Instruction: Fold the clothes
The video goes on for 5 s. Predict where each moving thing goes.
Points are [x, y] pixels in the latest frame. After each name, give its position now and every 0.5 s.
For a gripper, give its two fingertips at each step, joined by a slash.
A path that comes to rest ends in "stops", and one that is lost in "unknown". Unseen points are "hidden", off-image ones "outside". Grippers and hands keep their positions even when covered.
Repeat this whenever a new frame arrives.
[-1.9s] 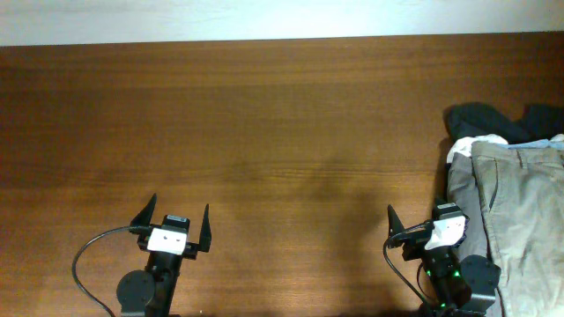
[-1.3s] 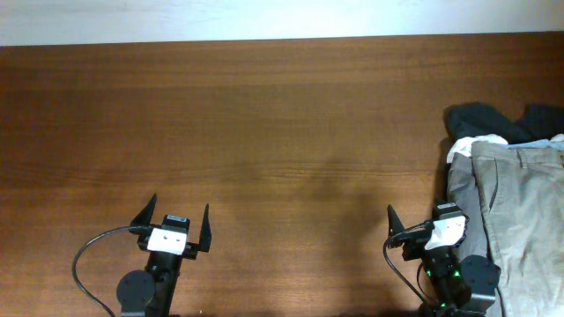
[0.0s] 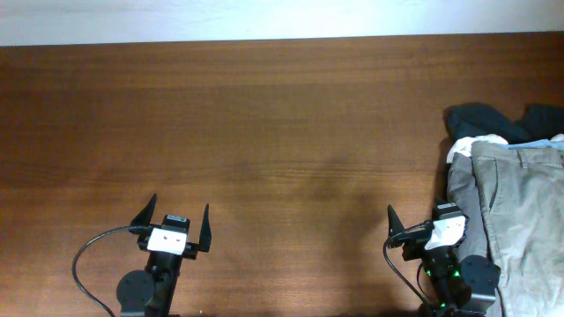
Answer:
khaki shorts: [524, 229] [524, 229] [524, 229] [524, 229] [525, 229] [525, 223] [525, 205] [521, 207] [524, 202] [390, 169] [340, 167]
robot's left gripper: [156, 196]/[204, 205] [161, 194]/[208, 206] [159, 188]/[209, 203] [166, 139]/[210, 151] [177, 132]/[220, 145] [188, 130]/[228, 142] [188, 129]/[228, 142] [188, 129]/[228, 142] [188, 126]/[227, 140] [108, 106]/[157, 103] [138, 99]/[186, 105]
robot's right gripper: [390, 207]/[435, 198] [390, 207]/[434, 198] [388, 206]/[432, 193] [390, 163]/[428, 166] [473, 150]/[508, 178] [502, 168]/[502, 168] [496, 139]/[505, 145] [480, 139]/[500, 154] [495, 144]/[495, 144] [275, 77]/[277, 76] [343, 69]/[365, 68]

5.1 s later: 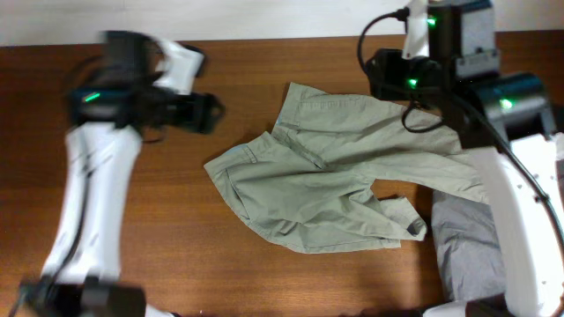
khaki shorts: [336, 168] [336, 168] [322, 164] [242, 146] [242, 146] [241, 139] [241, 139] [241, 139] [241, 139] [252, 134] [254, 136]
robot's left gripper: [194, 102]/[224, 112] [255, 135]/[279, 151] [229, 153]/[229, 153] [147, 136]/[151, 135] [147, 112]/[156, 111] [176, 110]/[185, 110] [167, 101]/[180, 102] [130, 134]/[153, 130] [150, 196]/[177, 189] stops
robot's right gripper: [367, 67]/[389, 67] [382, 95]/[406, 95] [385, 97]/[412, 98] [348, 103]/[371, 104] [371, 101]/[377, 103] [356, 85]/[356, 85] [369, 49]/[384, 52] [317, 169]/[340, 162] [330, 209]/[353, 211] [343, 121]/[370, 126] [341, 173]/[360, 179]

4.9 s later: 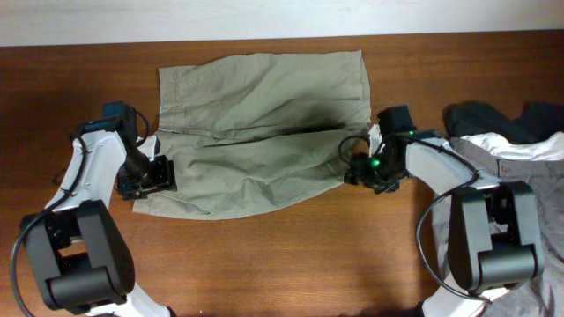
khaki shorts: [254, 134] [256, 143] [270, 154] [277, 151] [285, 149] [280, 146] [269, 142] [273, 139] [256, 144] [249, 152] [248, 155]
robot's left gripper: [149, 197]/[176, 190] [148, 198]/[176, 191] [152, 210]/[181, 201] [179, 244]/[180, 243] [163, 214]/[163, 214] [144, 183]/[144, 183] [140, 147]/[146, 145] [149, 178]/[172, 167] [171, 179]/[171, 179] [153, 172]/[153, 172] [134, 178]/[156, 170]
robot's right gripper: [346, 181]/[366, 185] [371, 210]/[371, 210] [397, 205]/[397, 205] [395, 197]/[395, 197] [427, 132]/[428, 132] [402, 57]/[402, 57] [364, 52]/[364, 52] [400, 95]/[431, 107] [370, 118]/[395, 128] [367, 160]/[381, 164] [340, 107]/[361, 110]

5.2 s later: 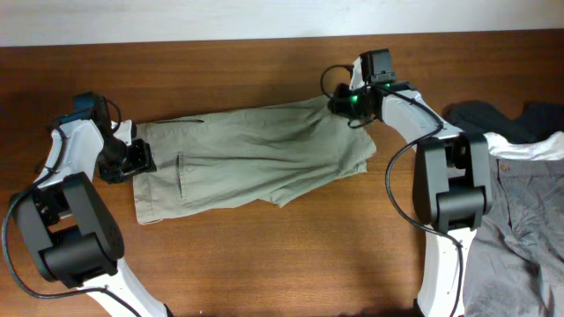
khaki shorts: [248, 156] [251, 148] [251, 148] [256, 150] [259, 150] [261, 150] [261, 150] [262, 150] [264, 151] stops
robot's left gripper: [133, 178]/[156, 170] [134, 167]/[157, 159] [127, 142]/[153, 134] [154, 140]/[163, 138] [150, 138]/[152, 137] [144, 145]/[163, 138] [171, 177]/[189, 171] stops
robot's right gripper: [329, 102]/[332, 103] [373, 131]/[385, 140] [360, 149]/[363, 149] [364, 157]/[372, 158] [380, 164]/[385, 164] [373, 133]/[394, 137] [393, 155]/[393, 155] [378, 142]/[380, 142] [392, 134]/[417, 141] [349, 97]/[366, 99] [355, 79]/[372, 82]

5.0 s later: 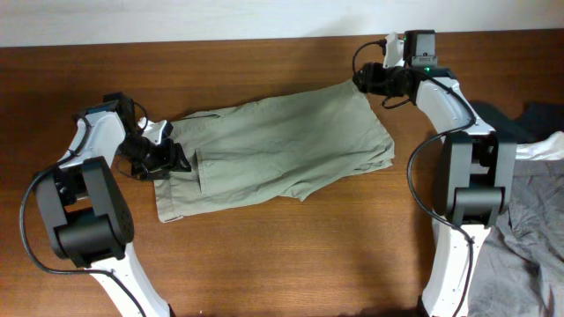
khaki shorts: [267, 149] [267, 149] [269, 156] [269, 158] [292, 153] [296, 151] [272, 148] [249, 144] [250, 140] [265, 136] [298, 142]
robot's left gripper: [171, 177]/[191, 171] [180, 153]/[195, 150] [204, 178]/[207, 178] [225, 130]/[230, 130] [170, 152]/[184, 151] [190, 155]/[218, 148] [232, 157]/[232, 157] [165, 142]/[165, 141] [194, 114]/[194, 114] [214, 105]/[214, 105] [289, 111]/[289, 111]
robot's right gripper: [355, 79]/[372, 82] [362, 140]/[373, 143] [396, 173]/[397, 173] [303, 122]/[304, 122] [356, 131]/[358, 131] [350, 157]/[353, 158] [356, 168]/[357, 168] [373, 169]/[373, 169] [375, 156]/[376, 156] [342, 184]/[342, 184] [358, 183]/[359, 183]

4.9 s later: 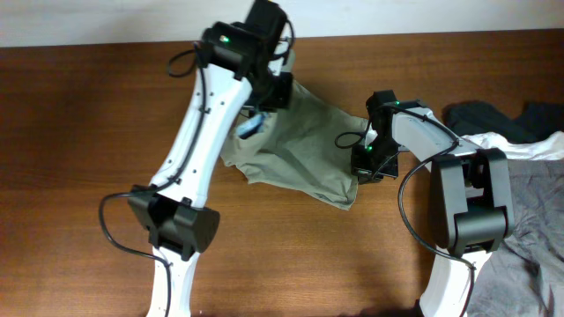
khaki shorts: [296, 139] [304, 149] [306, 146] [306, 146] [306, 146] [319, 139] [335, 130] [342, 126] [347, 128] [335, 137] [311, 152]
robot's left gripper: [276, 106]/[276, 106] [329, 130]/[329, 130] [322, 132]/[343, 136] [269, 126]/[294, 131] [260, 123]/[288, 127] [260, 123]/[288, 127] [261, 121]/[290, 125] [254, 130]/[294, 137] [278, 161]/[299, 166] [284, 145]/[312, 152] [258, 184]/[258, 184]
robot's right gripper: [358, 183]/[359, 183] [358, 183]/[359, 183] [374, 184]/[374, 184] [362, 142]/[377, 146] [359, 136]/[374, 140] [363, 134]/[363, 134] [387, 88]/[387, 88] [382, 135]/[400, 139] [394, 167]/[394, 167] [389, 142]/[400, 147] [372, 186]/[372, 186]

